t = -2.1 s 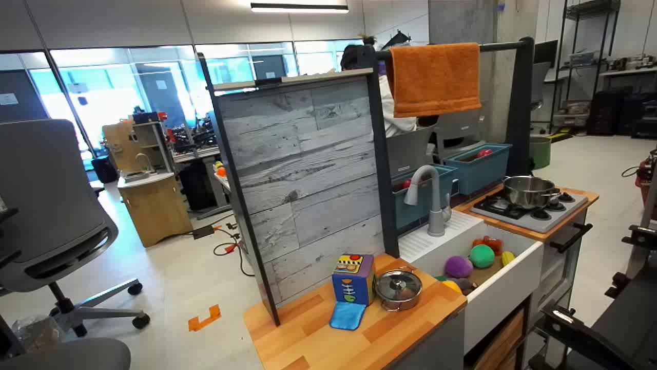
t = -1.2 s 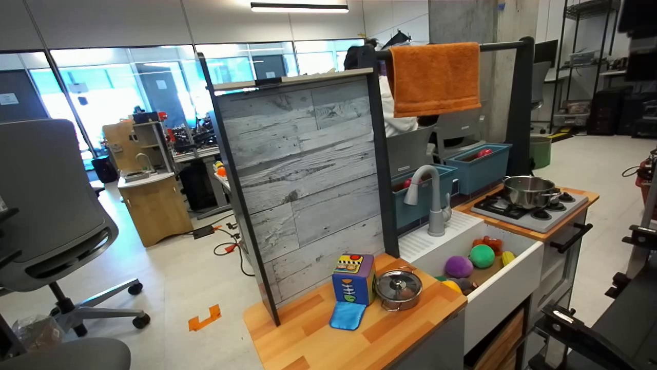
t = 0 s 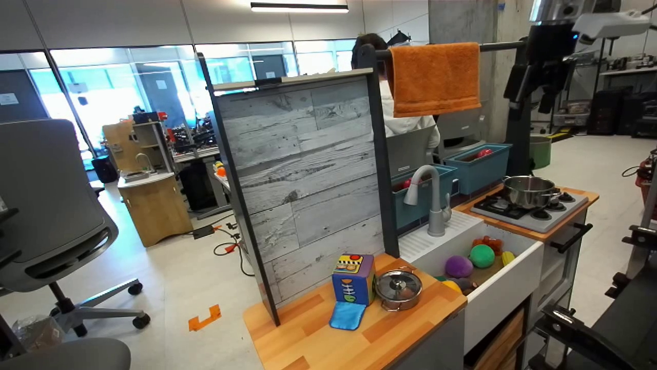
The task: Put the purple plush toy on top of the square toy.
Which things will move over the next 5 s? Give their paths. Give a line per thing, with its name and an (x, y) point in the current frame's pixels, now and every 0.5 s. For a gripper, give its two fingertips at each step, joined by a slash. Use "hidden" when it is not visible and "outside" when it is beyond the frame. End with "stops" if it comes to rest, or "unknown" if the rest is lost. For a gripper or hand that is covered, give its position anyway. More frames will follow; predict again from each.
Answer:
gripper: (543, 113)/(515, 120) (495, 153)/(470, 160) (472, 195)/(445, 201) (475, 233)/(444, 241) (498, 253)/(466, 262) (498, 253)/(469, 264) (478, 247)/(452, 260) (474, 254)/(447, 265) (472, 259)/(445, 271) (476, 264)/(453, 274) (467, 271)/(458, 276)

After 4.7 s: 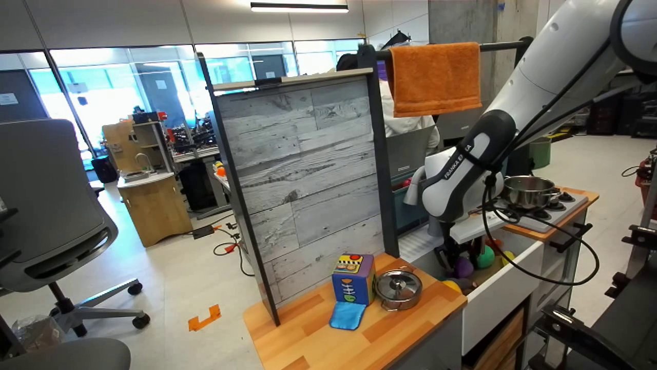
purple plush toy: (460, 267) (457, 267) (452, 269) (436, 261) (424, 254) (401, 247) (378, 240) (367, 238) (356, 246) (354, 249) (354, 252)
gripper: (475, 268)/(457, 277) (466, 271)/(459, 275) (461, 273)/(455, 277) (446, 265)/(439, 268) (435, 259)/(429, 261) (410, 256)/(403, 259) (387, 245)/(380, 249) (378, 240)/(372, 244) (366, 248)/(361, 253) (371, 260)/(366, 264) (370, 260)/(365, 264)

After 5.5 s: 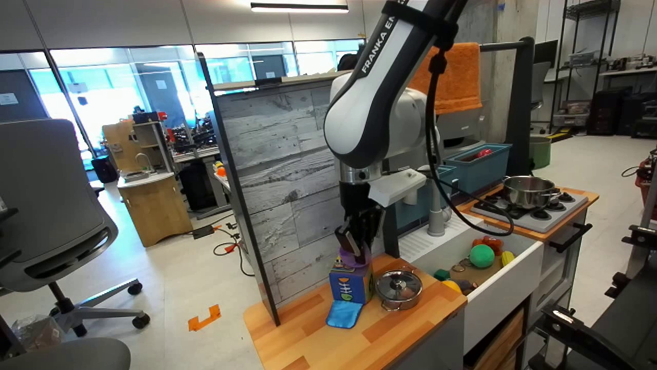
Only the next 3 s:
gripper: (366, 257)/(361, 262) (367, 250)/(362, 254) (368, 246)/(363, 250) (363, 246)/(358, 250) (361, 253)/(356, 257) (357, 256)/(352, 261) (364, 257)/(347, 272)

